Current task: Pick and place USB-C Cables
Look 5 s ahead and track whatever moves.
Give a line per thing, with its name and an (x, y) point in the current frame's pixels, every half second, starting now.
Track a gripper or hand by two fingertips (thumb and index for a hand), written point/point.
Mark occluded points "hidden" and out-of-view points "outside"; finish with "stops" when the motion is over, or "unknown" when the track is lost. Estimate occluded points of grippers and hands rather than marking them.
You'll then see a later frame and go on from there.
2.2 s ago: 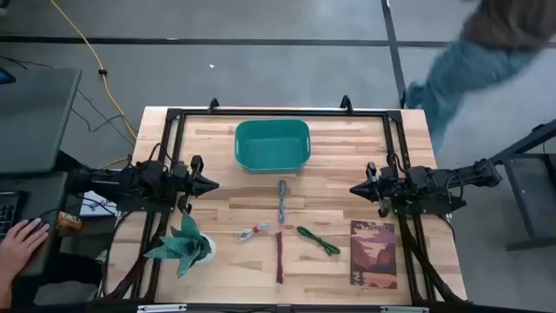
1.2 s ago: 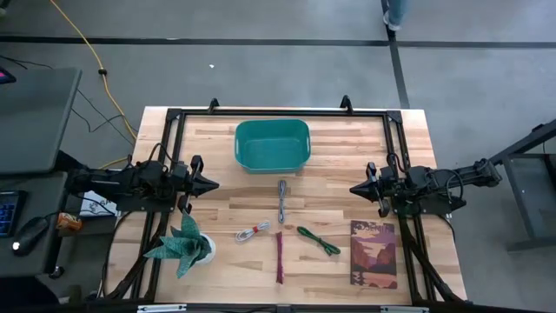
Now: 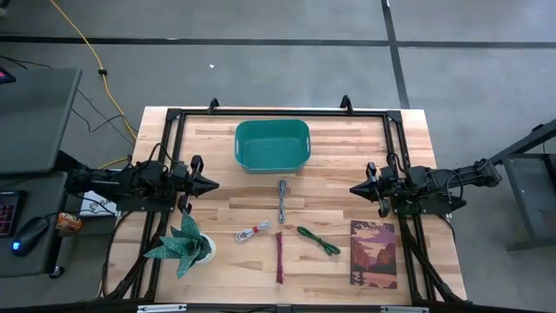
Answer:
robot's left gripper: (218, 187)/(218, 187) (218, 187)/(218, 187) (218, 187)/(218, 187) (218, 187)/(218, 187) (218, 187)/(218, 187) (218, 187)/(218, 187) (218, 183)/(218, 183) (212, 152)/(212, 155) (221, 136)/(224, 149) stops

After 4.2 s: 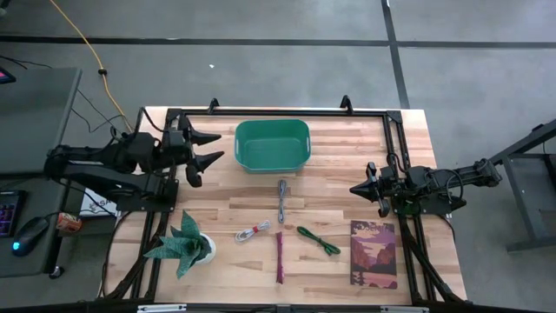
white coiled cable with red tie: (253, 231) (253, 231) (253, 231) (253, 231) (253, 231) (253, 231) (253, 231) (253, 231) (253, 231) (254, 216) (246, 178)
hand on the right: outside outside outside outside outside outside outside outside (506, 19)/(501, 30) (519, 99)/(510, 110) (388, 121)/(369, 123)
robot's left gripper: (221, 137)/(224, 151) (218, 136)/(220, 151) (218, 138)/(221, 152) (238, 156)/(239, 170) (264, 204)/(264, 218) (260, 219)/(261, 232) (256, 223)/(259, 236) (256, 224)/(257, 234) (256, 228)/(256, 228) (261, 216)/(261, 216) (248, 180)/(248, 180)

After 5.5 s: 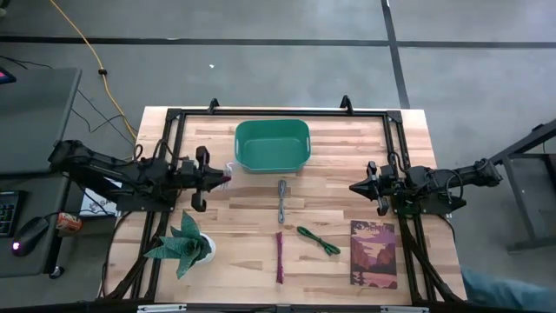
white coiled cable with red tie: (227, 176) (226, 175) (242, 156) (259, 137) (269, 138) (270, 150) hidden hidden hidden hidden (269, 165)
robot's left gripper: (230, 175)/(230, 176) (230, 175)/(230, 175) (240, 157)/(240, 157) (264, 135)/(264, 136) (273, 140)/(273, 140) (274, 152)/(274, 152) (272, 154)/(273, 155) (267, 156)/(269, 159) (265, 151)/(269, 159) (267, 148)/(272, 158) (271, 140)/(276, 150)

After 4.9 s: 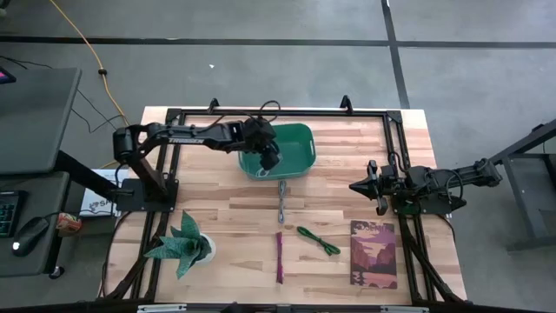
robot's left gripper: (270, 140)/(276, 150) (277, 145)/(280, 157) (250, 169)/(248, 182) (242, 171)/(239, 185) (244, 168)/(243, 180) (233, 169)/(233, 169) (218, 168)/(218, 168) stops
robot's right gripper: (349, 186)/(349, 186) (349, 186)/(349, 186) (349, 184)/(349, 184) (353, 175)/(352, 173) (350, 179)/(349, 169) (350, 179)/(349, 170) (350, 179)/(349, 170) (352, 178)/(350, 169) (364, 165)/(361, 151) (341, 186)/(337, 172) (327, 214)/(320, 200)

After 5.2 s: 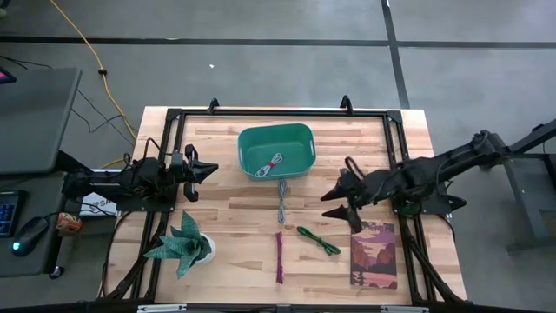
green coiled cable: (319, 241) (319, 241) (319, 241) (319, 241) (319, 241) (319, 241) (319, 241) (318, 237) (317, 221) (315, 204) (314, 193)
robot's right gripper: (323, 215)/(322, 201) (317, 237)/(321, 223) (319, 239)/(325, 227) (317, 242)/(324, 230) (316, 247)/(323, 236) (317, 248)/(323, 236) (318, 246)/(323, 237) (322, 242)/(323, 241) (327, 234)/(327, 234) (319, 218)/(319, 218) (311, 189)/(311, 189)

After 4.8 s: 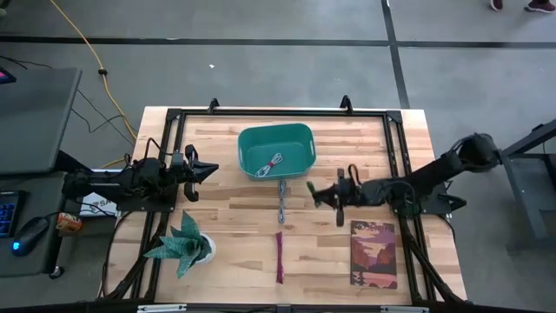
green coiled cable: (314, 194) (313, 191) (313, 188) (313, 186) (313, 186) (313, 186) (313, 186) (313, 186) (302, 183) (289, 183) (282, 183)
robot's left gripper: (218, 167)/(218, 167) (218, 167)/(218, 167) (218, 167)/(218, 167) (218, 167)/(218, 167) (218, 167)/(218, 167) (218, 167)/(218, 167) (218, 177)/(218, 177) (219, 173)/(219, 173) (238, 169)/(238, 170) (264, 170)/(263, 185) (287, 173)/(286, 191)
robot's right gripper: (312, 195)/(312, 195) (311, 188)/(311, 188) (311, 188)/(311, 188) (311, 188)/(311, 188) (311, 188)/(311, 188) (311, 188)/(311, 188) (311, 188)/(311, 188) (311, 187)/(311, 187) (305, 182)/(305, 182) (286, 184)/(286, 184) (283, 185)/(283, 185)

